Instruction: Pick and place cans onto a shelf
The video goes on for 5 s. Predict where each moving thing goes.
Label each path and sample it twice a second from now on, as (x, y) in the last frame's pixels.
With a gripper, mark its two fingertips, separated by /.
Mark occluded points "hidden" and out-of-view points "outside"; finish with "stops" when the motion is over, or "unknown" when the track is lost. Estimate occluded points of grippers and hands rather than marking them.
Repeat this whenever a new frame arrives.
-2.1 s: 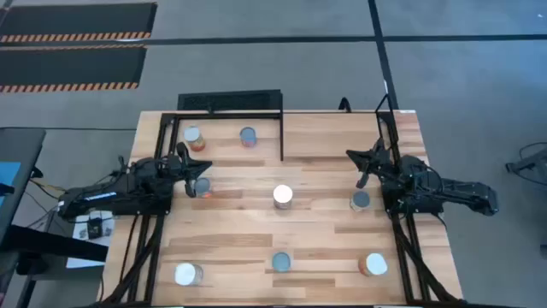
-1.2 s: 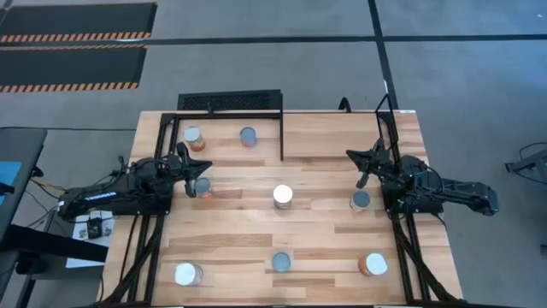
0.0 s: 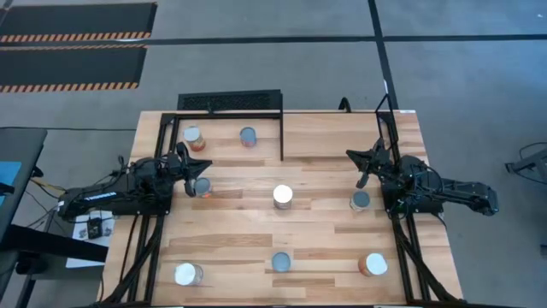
large orange-label can: (373, 264) (373, 264) (373, 264) (373, 264) (373, 264) (373, 264) (373, 264) (369, 262) (365, 259) (361, 256) (354, 251)
robot's right gripper: (345, 153)/(346, 151) (345, 153)/(346, 151) (361, 135)/(361, 135) (341, 127)/(341, 127) (323, 170)/(323, 170) (349, 211)/(349, 211) (371, 267)/(372, 265) (375, 266)/(375, 265) (364, 257)/(364, 256) (359, 255)/(359, 253) (360, 269)/(362, 260)

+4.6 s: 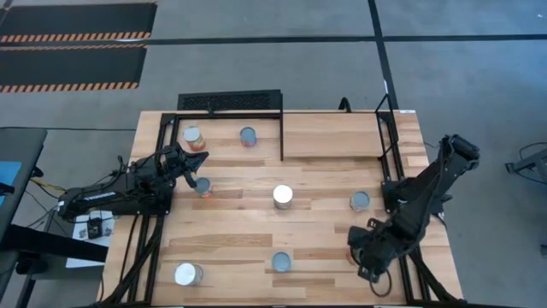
large orange-label can: (361, 255) (353, 250) (345, 245) (333, 227) (325, 160) (342, 119) (355, 109) (360, 109) (365, 109) (364, 110) (362, 114)
robot's right gripper: (360, 260)/(361, 257) (360, 266)/(362, 257) (357, 259)/(357, 258) (337, 225)/(337, 225) (324, 156)/(324, 156) (346, 117)/(346, 117) (359, 109)/(359, 109) (361, 108)/(361, 107) (361, 107)/(361, 107) (361, 108)/(361, 108) (359, 112)/(359, 111)

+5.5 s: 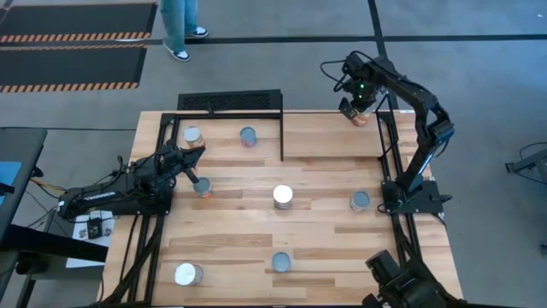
small orange can with gray lid: (203, 187) (203, 187) (203, 187) (203, 187) (203, 187) (203, 187) (203, 187) hidden (220, 195) (231, 200) hidden
robot's left gripper: (205, 148)/(205, 148) (205, 148)/(205, 148) (206, 149)/(206, 149) (206, 149)/(206, 149) (207, 150)/(207, 150) (217, 161)/(218, 163) (204, 182)/(208, 187) (204, 188)/(209, 193) (211, 192)/(211, 193) (235, 202)/(235, 202) (263, 223)/(263, 223)
robot's right gripper: (360, 113)/(363, 111) (358, 107)/(361, 105) (321, 129)/(321, 129) (296, 150)/(296, 149) (298, 153)/(298, 152) (298, 145)/(298, 145) (300, 146)/(300, 146) (300, 146)/(300, 145) (300, 146)/(300, 145) (300, 148)/(300, 148) (308, 169)/(308, 169)

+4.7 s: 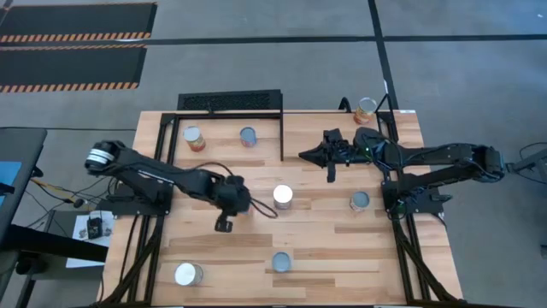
small orange can with gray lid: (239, 204) hidden hidden hidden (299, 227) (299, 227) (299, 227) (299, 227) hidden hidden hidden
robot's left gripper: (242, 211)/(242, 211) (283, 237)/(283, 237) (307, 239)/(307, 239) (298, 222)/(298, 228) (289, 223)/(289, 223) (262, 203)/(262, 203) (237, 188)/(237, 188) (227, 179)/(227, 179) (226, 179)/(226, 179) (225, 173)/(225, 173) (222, 166)/(222, 166)
robot's right gripper: (299, 156)/(299, 155) (317, 174)/(317, 173) (323, 175)/(323, 175) (323, 176)/(323, 176) (325, 189)/(325, 189) (318, 210)/(318, 209) (308, 234)/(307, 227) (304, 237)/(302, 230) (300, 225)/(300, 224) (318, 160)/(318, 160) (337, 121)/(337, 121)

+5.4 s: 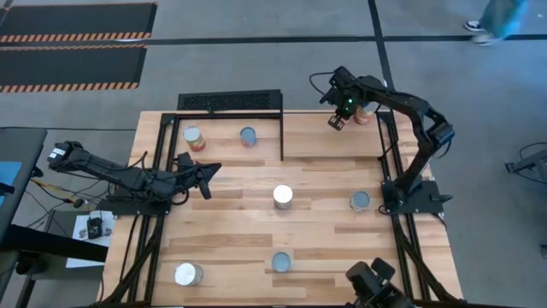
robot's left gripper: (221, 164)/(221, 164) (221, 164)/(221, 164) (221, 163)/(221, 163) (223, 152)/(223, 152) (221, 137)/(221, 137) (228, 159)/(228, 159) (254, 182)/(254, 182) (275, 197)/(274, 202) (275, 195)/(275, 199) (278, 196)/(277, 200) (285, 187)/(285, 187)
robot's right gripper: (339, 117)/(340, 117) (337, 118)/(338, 118) (338, 117)/(341, 113) (320, 111)/(320, 110) (309, 127)/(309, 127) (314, 130)/(314, 130) (317, 135)/(317, 134) (317, 140)/(317, 140) (311, 163)/(311, 162) (310, 163)/(310, 162) (314, 155)/(314, 154)

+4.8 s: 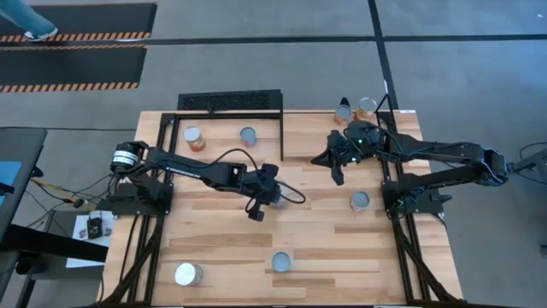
blue-label can with silver lid: (278, 196) (296, 175) (314, 155) (317, 168) (318, 179) (315, 180) (315, 180) (316, 181) (314, 182) (311, 176) hidden
robot's left gripper: (279, 197)/(279, 197) (291, 169)/(291, 169) (317, 143)/(317, 143) (315, 133)/(315, 133) (316, 130)/(316, 130) (299, 138)/(299, 138) (253, 141)/(253, 141) (228, 143)/(228, 143) (219, 145)/(219, 145) stops
robot's right gripper: (311, 162)/(311, 162) (327, 141)/(327, 140) (336, 128)/(337, 128) (338, 125)/(338, 124) (337, 134)/(337, 134) (327, 155)/(328, 154) (316, 167)/(325, 165) (308, 171)/(326, 176) (302, 175)/(321, 177) (299, 178)/(315, 178) (309, 139)/(325, 139)

